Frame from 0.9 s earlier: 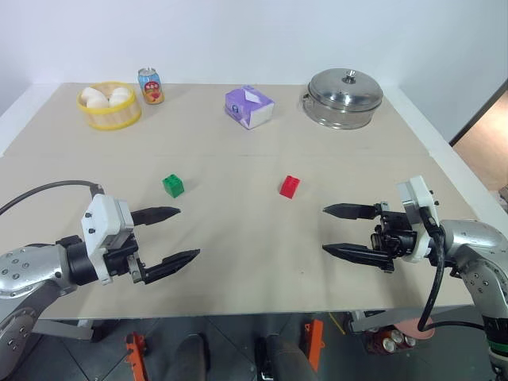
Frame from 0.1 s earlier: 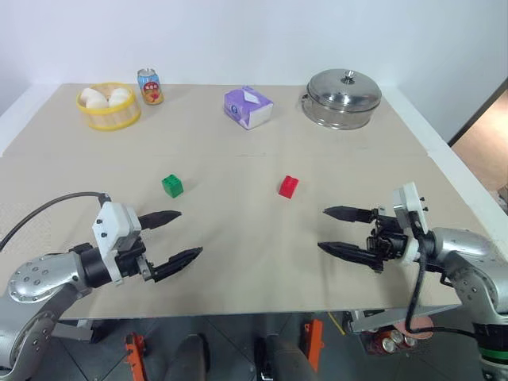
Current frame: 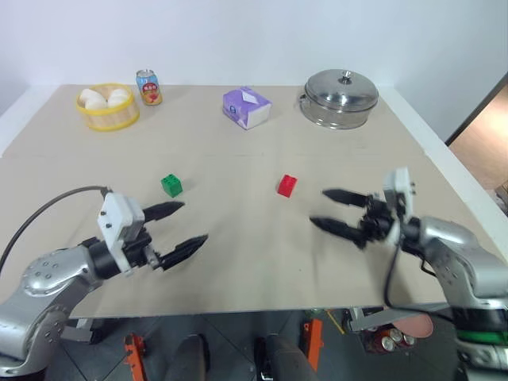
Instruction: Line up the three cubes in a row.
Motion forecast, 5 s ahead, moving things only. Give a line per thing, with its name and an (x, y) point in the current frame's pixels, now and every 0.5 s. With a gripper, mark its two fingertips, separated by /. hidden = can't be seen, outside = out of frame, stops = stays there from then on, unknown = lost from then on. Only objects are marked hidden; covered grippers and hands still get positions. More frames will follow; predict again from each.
red cube block: (289, 187) (289, 187) (287, 185) (282, 189) (294, 227) (292, 233) (291, 238) stops
green cube block: (172, 186) (172, 186) (172, 186) (169, 187) (169, 187) (169, 187) (169, 187) (169, 187) (169, 187) (167, 185) (191, 193)
left gripper: (185, 203)/(209, 236) (217, 182)/(245, 206) (229, 170)/(258, 194) (228, 176)/(256, 202) (225, 220)/(239, 260) (225, 219)/(240, 258) (219, 210)/(236, 247) (188, 175)/(211, 202) (157, 162)/(176, 185) (164, 176)/(179, 194) (188, 187)/(200, 202)
right gripper: (321, 192)/(310, 218) (294, 163)/(279, 183) (293, 180)/(279, 194) (286, 179)/(279, 190) (294, 215)/(295, 233) (290, 222)/(293, 240) (285, 220)/(289, 240) (268, 179)/(271, 215) (256, 163)/(248, 193) (254, 159)/(243, 190) (265, 171)/(259, 206)

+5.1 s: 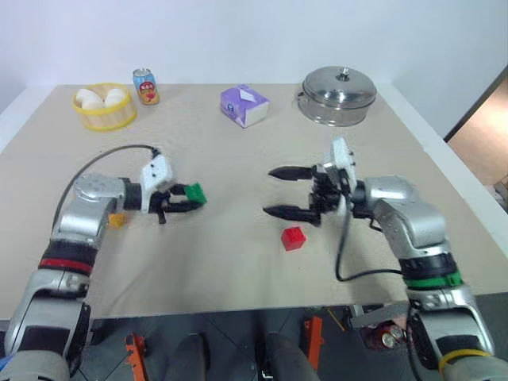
green cube block: (195, 194) (221, 219) (238, 235) (245, 243) (243, 243) (239, 243) (245, 244) stops
yellow cube block: (113, 217) (110, 216) (108, 216) (107, 216) (106, 217) (103, 219) (107, 215) (106, 215) (147, 224) (178, 231) (190, 238)
left gripper: (193, 189)/(204, 204) (218, 210)/(227, 229) (236, 226)/(242, 246) (244, 232)/(247, 257) (223, 220)/(231, 252) (128, 186)/(157, 204) (88, 211)/(121, 218) (102, 208)/(129, 214) (156, 219)/(169, 231) (195, 229)/(197, 245) (207, 235)/(208, 253)
right gripper: (268, 173)/(263, 210) (283, 189)/(279, 225) (292, 196)/(288, 233) (295, 197)/(292, 235) (287, 191)/(284, 229) (253, 167)/(252, 206) (237, 168)/(238, 207) (237, 168)/(239, 208) (262, 170)/(265, 210) (279, 176)/(283, 215) (287, 177)/(287, 217)

